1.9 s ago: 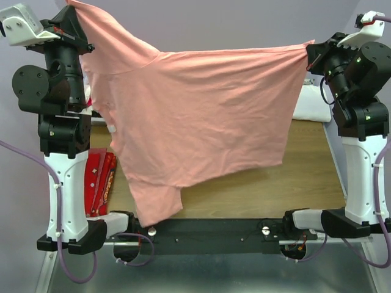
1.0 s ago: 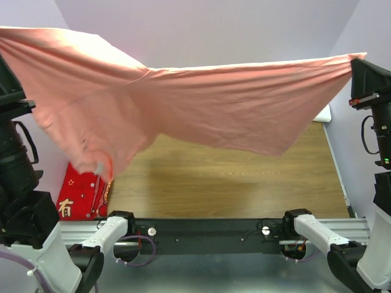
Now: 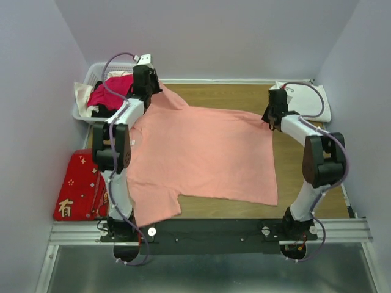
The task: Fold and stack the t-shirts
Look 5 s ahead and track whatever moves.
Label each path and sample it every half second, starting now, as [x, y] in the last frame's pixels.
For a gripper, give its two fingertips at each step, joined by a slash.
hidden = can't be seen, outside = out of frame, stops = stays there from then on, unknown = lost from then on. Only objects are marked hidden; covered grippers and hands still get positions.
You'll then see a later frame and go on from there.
salmon pink t-shirt: [195, 154] [198, 141] [199, 138] [200, 137] [200, 137] [200, 143] [200, 148] [200, 151] [198, 154] [195, 157] [195, 158]
robot's left gripper: [157, 82]/[157, 82] [164, 70]/[164, 70] [162, 75]/[162, 75] [157, 64]/[157, 64] [155, 76]/[155, 76] [148, 80]/[148, 80] [147, 101]/[147, 101] [144, 115]/[144, 115] [140, 131]/[140, 131] [136, 132]/[136, 132] [133, 132]/[133, 132]
robot's right gripper: [269, 117]/[269, 117] [264, 102]/[264, 102] [274, 100]/[274, 100] [276, 101]/[276, 101] [279, 100]/[279, 100] [280, 111]/[280, 111] [278, 123]/[278, 123] [276, 138]/[276, 138] [278, 139]/[281, 141] [276, 140]/[279, 143] [271, 135]/[273, 137]

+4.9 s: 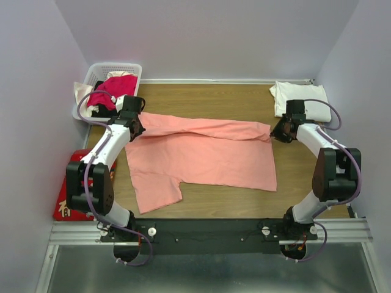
salmon pink t-shirt: [195, 157] [195, 158] [195, 158] [197, 159] [201, 160] [205, 162] [205, 162] [205, 162] [206, 152] [209, 146] [209, 146]
robot's left gripper: [134, 133]/[134, 133] [130, 132]/[130, 132] [129, 132]/[129, 132] [129, 133]/[129, 133] [132, 133]/[132, 133] [132, 141]/[141, 138] [147, 131]/[155, 128] [154, 131]/[162, 128] [154, 116]/[162, 114] [152, 111]/[159, 108] [149, 112]/[156, 110]
robot's right gripper: [272, 135]/[275, 137] [270, 133]/[271, 134] [261, 127]/[262, 128] [252, 137]/[253, 138] [267, 140]/[268, 140] [270, 141]/[271, 141] [269, 137]/[271, 138] [266, 134]/[267, 134] [262, 121]/[264, 122] [265, 113]/[268, 114] [269, 111]/[272, 112]

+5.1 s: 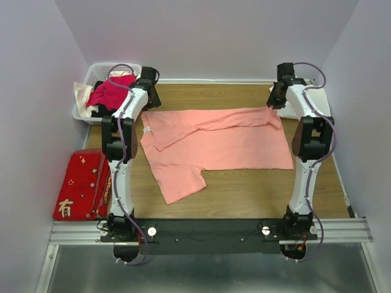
salmon pink t-shirt: [209, 146] [209, 146] [209, 146] [209, 146] [211, 148] [214, 152] [216, 155] [216, 155] [216, 155] [215, 153] [212, 143]
robot's left gripper: [148, 110]/[156, 107] [169, 121]/[177, 120] [175, 122]/[183, 121] [182, 124]/[182, 124] [185, 123]/[185, 123] [186, 146]/[186, 146] [187, 156]/[189, 156] [180, 144]/[182, 144] [163, 133]/[165, 133] [159, 129]/[160, 129] [159, 109]/[160, 108]
robot's right gripper: [269, 107]/[272, 108] [267, 117]/[270, 118] [267, 120]/[269, 121] [267, 120]/[269, 122] [267, 121]/[270, 123] [268, 123]/[271, 125] [267, 123]/[270, 125] [265, 124]/[268, 126] [262, 118]/[265, 119] [258, 119]/[261, 120] [254, 110]/[257, 111]

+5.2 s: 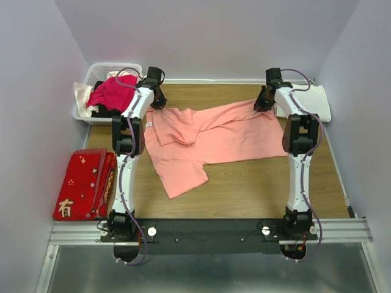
robot's left gripper: [160, 108]/[161, 107] [154, 103]/[155, 102] [152, 103]/[153, 102] [162, 95]/[164, 94] [161, 127]/[163, 126] [160, 130]/[164, 129] [156, 133]/[161, 131] [158, 133]/[161, 132] [159, 135]/[161, 134] [156, 134]/[156, 134] [142, 111]/[142, 111]
robot's right gripper: [254, 110]/[257, 111] [255, 112]/[258, 114] [262, 122]/[265, 124] [265, 117]/[268, 118] [265, 123]/[269, 124] [264, 123]/[268, 124] [264, 123]/[268, 124] [264, 123]/[268, 125] [264, 123]/[268, 125] [266, 123]/[271, 125] [269, 125]/[275, 127]

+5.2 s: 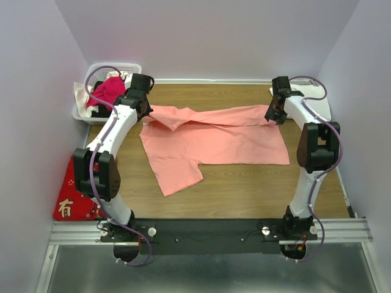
robot's left gripper: [141, 113]/[141, 113] [140, 115]/[140, 115] [140, 116]/[140, 116] [144, 133]/[144, 133] [152, 149]/[152, 149] [152, 145]/[152, 145] [143, 156]/[145, 155] [157, 142]/[159, 141] [156, 132]/[158, 131] [157, 133]/[159, 132] [157, 128]/[158, 127]
robot's right gripper: [269, 121]/[276, 124] [268, 127]/[273, 129] [273, 124]/[273, 124] [281, 118]/[281, 118] [279, 128]/[279, 128] [279, 129]/[279, 129] [277, 124]/[284, 127] [224, 125]/[228, 126] [188, 143]/[192, 143] [181, 143]/[185, 142] [178, 145]/[182, 145]

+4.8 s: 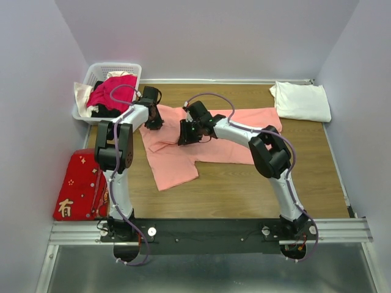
robot's left gripper: [157, 129]/[158, 128] [157, 128]/[158, 127] [157, 128]/[158, 127] [157, 127]/[158, 127] [156, 125]/[158, 124] [155, 125]/[157, 124] [146, 135]/[148, 135] [151, 167]/[154, 166] [152, 181]/[164, 176] [157, 188]/[166, 183] [157, 183]/[166, 178]
robot's right gripper: [178, 145]/[182, 145] [176, 142]/[180, 142] [179, 139]/[179, 139] [183, 139]/[183, 139] [190, 147]/[190, 147] [193, 149]/[202, 148] [237, 140]/[248, 142] [266, 149]/[276, 153] stops

